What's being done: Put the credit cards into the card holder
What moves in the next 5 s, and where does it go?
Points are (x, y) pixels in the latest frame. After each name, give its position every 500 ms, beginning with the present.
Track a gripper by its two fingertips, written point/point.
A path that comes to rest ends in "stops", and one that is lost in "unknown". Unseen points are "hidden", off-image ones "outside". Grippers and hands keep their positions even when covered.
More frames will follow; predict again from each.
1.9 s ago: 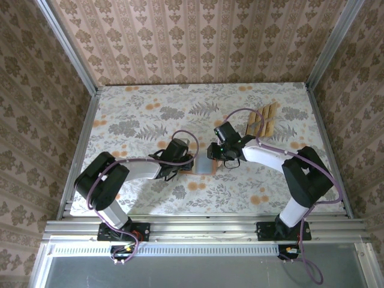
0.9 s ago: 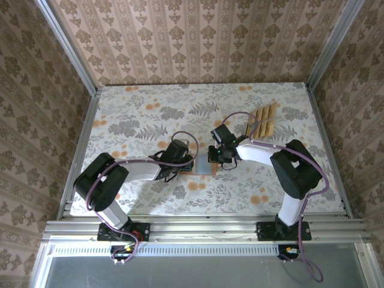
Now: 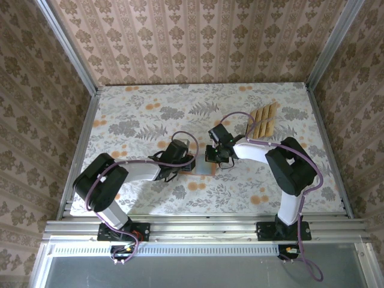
robot's left gripper: (187, 161)/(193, 161) (186, 161)/(193, 162) (187, 161)/(195, 163) (187, 162)/(192, 163) (188, 161)/(193, 162) (186, 161)/(194, 162) (186, 160)/(195, 162) (186, 161)/(192, 162) (187, 160)/(193, 161) (188, 159)/(193, 160) (175, 155)/(194, 157)
robot's right gripper: (207, 158)/(208, 159) (203, 158)/(204, 158) (202, 158)/(203, 158) (200, 157)/(204, 158) (201, 153)/(205, 154) (205, 156)/(206, 157) (201, 158)/(201, 158) (200, 158)/(200, 158) (199, 150)/(205, 152) (198, 152)/(205, 154) (193, 152)/(201, 156)

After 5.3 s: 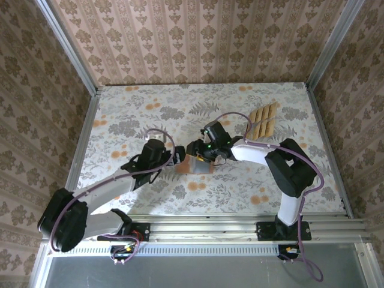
robot's left gripper: (162, 151)/(181, 149) (154, 151)/(173, 147) (157, 154)/(175, 150) (165, 157)/(184, 157) (164, 159)/(183, 161) (166, 158)/(185, 159) (167, 152)/(186, 153) stops
robot's right gripper: (187, 153)/(195, 156) (178, 159)/(187, 162) (181, 152)/(190, 156) (198, 160)/(202, 161) (205, 163)/(208, 164) (212, 139)/(220, 141) (237, 132)/(245, 133) (242, 131)/(249, 130) (245, 131)/(250, 131) (247, 130)/(248, 130) (247, 126)/(248, 126)

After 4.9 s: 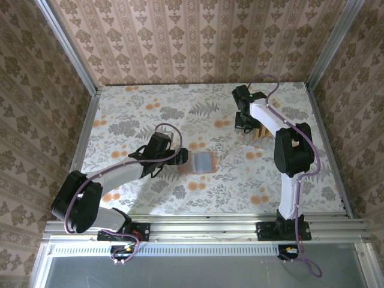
yellow credit card: (248, 127) (238, 129) (216, 146) (212, 151) (207, 156) (203, 161) (206, 161) (204, 159) stops
robot's left gripper: (165, 153)/(184, 153) (165, 153)/(185, 153) (162, 155)/(181, 155) (159, 156)/(179, 157) (164, 158)/(183, 161) (165, 160)/(185, 164) stops
robot's right gripper: (247, 128)/(248, 128) (239, 125)/(240, 126) (219, 144)/(219, 144) (209, 158)/(209, 159) (206, 158)/(206, 158) (206, 159)/(206, 159) (209, 160)/(210, 160) (209, 158)/(209, 158) (207, 156)/(207, 156) stops

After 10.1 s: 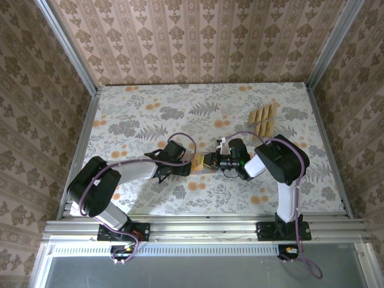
robot's left gripper: (166, 163)/(186, 167) (166, 163)/(186, 167) (166, 163)/(185, 167) (162, 163)/(181, 165) (158, 165)/(178, 166) stops
robot's right gripper: (201, 160)/(201, 160) (199, 158)/(201, 160) (197, 155)/(205, 160) (201, 153)/(210, 156) (212, 160)/(213, 160) (211, 161)/(211, 161) (207, 163)/(207, 163) (212, 158)/(213, 157) (209, 156)/(210, 156) (207, 158)/(207, 158) (202, 159)/(203, 159)

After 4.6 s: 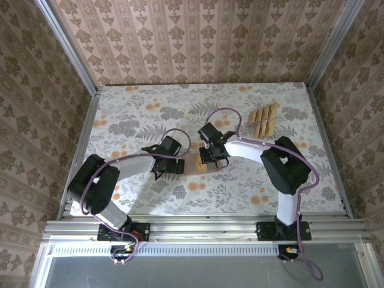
yellow credit card: (200, 163) (198, 163) (197, 164) (196, 164) (196, 164) (196, 164) (194, 165) (192, 165) stops
robot's right gripper: (206, 158)/(206, 158) (202, 160)/(202, 160) (202, 160)/(203, 160) (200, 161)/(200, 161) (197, 161)/(198, 161) (205, 159)/(205, 159) (201, 161)/(202, 161) (197, 163)/(197, 163) (197, 162)/(198, 162) (200, 158)/(200, 158) (197, 162)/(197, 162)

